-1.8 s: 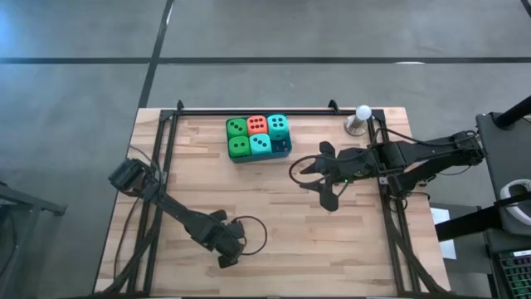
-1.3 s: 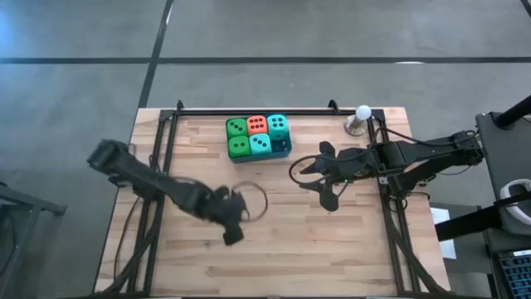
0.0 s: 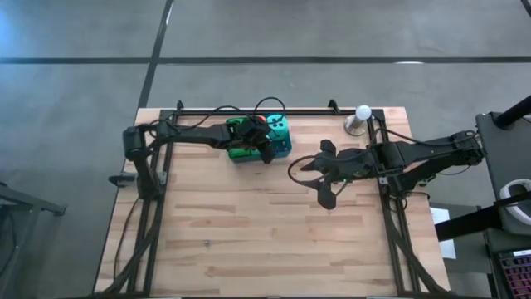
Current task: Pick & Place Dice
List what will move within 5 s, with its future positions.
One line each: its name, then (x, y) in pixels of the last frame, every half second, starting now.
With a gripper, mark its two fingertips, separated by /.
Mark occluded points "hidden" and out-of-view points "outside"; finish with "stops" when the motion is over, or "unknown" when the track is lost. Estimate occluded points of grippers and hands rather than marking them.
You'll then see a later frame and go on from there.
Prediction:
robot's left gripper: (270, 142)/(272, 144) (271, 138)/(274, 141) (271, 137)/(275, 141) (272, 137)/(275, 140) (273, 136)/(276, 139) (276, 131)/(281, 138) (274, 131)/(279, 138) (269, 139)/(272, 145) stops

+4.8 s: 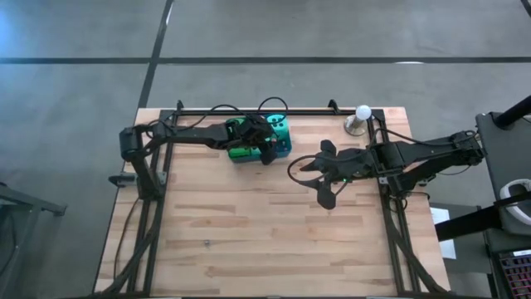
robot's left gripper: (272, 137)/(276, 143) (268, 143)/(270, 148) (272, 139)/(275, 144) (275, 131)/(278, 137) (257, 155)/(260, 161) (234, 204)/(237, 210) (205, 240)/(210, 243) (187, 245)/(193, 247) (199, 250)/(205, 252) stops

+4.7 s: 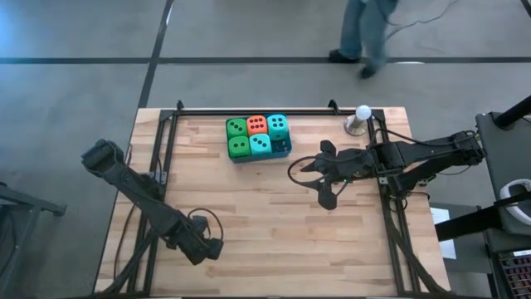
robot's left gripper: (201, 252)/(207, 254) (200, 248)/(210, 250) (203, 241)/(214, 242) (203, 241)/(214, 242) (201, 241)/(212, 242) (201, 242)/(212, 243) (202, 242)/(212, 243) stops

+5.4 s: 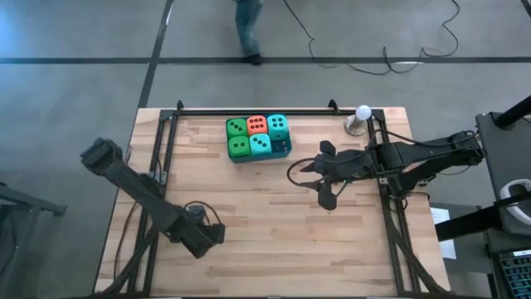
robot's left gripper: (207, 239)/(210, 239) (216, 226)/(219, 226) (232, 207)/(234, 208) (247, 182)/(250, 183) (261, 152)/(263, 153) (268, 145)/(270, 147) (270, 146)/(271, 148) (270, 140)/(272, 142) (275, 138)/(278, 139) (272, 137)/(276, 140) (274, 131)/(279, 134)

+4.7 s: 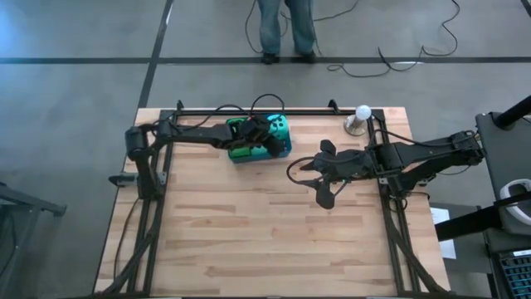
robot's left gripper: (271, 136)/(276, 139) (270, 129)/(270, 130) (249, 149)/(249, 149) (221, 159)/(221, 159) (204, 158)/(204, 158) (195, 157)/(195, 157) (199, 159)/(199, 159) (206, 164)/(206, 164) (210, 168)/(210, 169) stops
robot's right gripper: (299, 182)/(301, 170) (300, 180)/(301, 170) (315, 167)/(315, 167) (329, 171)/(329, 171) (347, 165)/(347, 165) (367, 158)/(367, 158) (365, 157)/(365, 157) (345, 170)/(345, 170) (339, 173)/(339, 173) stops

